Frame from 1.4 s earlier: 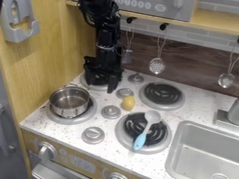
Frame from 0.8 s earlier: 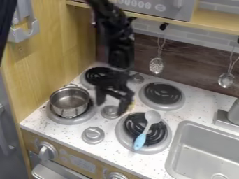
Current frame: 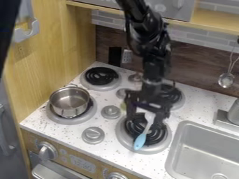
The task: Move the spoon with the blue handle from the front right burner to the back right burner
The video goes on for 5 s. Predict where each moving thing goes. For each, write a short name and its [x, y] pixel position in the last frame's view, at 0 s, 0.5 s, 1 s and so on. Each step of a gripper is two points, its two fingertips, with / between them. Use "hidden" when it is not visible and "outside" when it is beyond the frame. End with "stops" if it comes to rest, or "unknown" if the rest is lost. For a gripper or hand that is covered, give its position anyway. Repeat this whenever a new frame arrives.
spoon with blue handle: [147, 129] [147, 129] [147, 129] [149, 129] [149, 129] [149, 129] [149, 129] [149, 129] [148, 130] [152, 111] [156, 93]
black robot gripper: [129, 120]/[154, 130] [128, 138]/[152, 147] [131, 143]/[148, 151] [139, 132]/[152, 137] [146, 121]/[151, 123] [137, 128]/[147, 131] [127, 137]/[148, 146] [125, 144]/[146, 153] [127, 150]/[143, 157] [136, 131]/[149, 136] [144, 111]/[154, 115]

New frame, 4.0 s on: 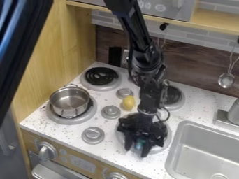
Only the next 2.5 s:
spoon with blue handle: [148, 130] [152, 111] [156, 93] [158, 83] [157, 84] [155, 86]
black robot gripper: [127, 150]/[143, 157] [136, 131]/[149, 136] [144, 111]/[154, 115] [147, 102]/[155, 105] [141, 104]/[154, 108] [132, 100]/[152, 106]

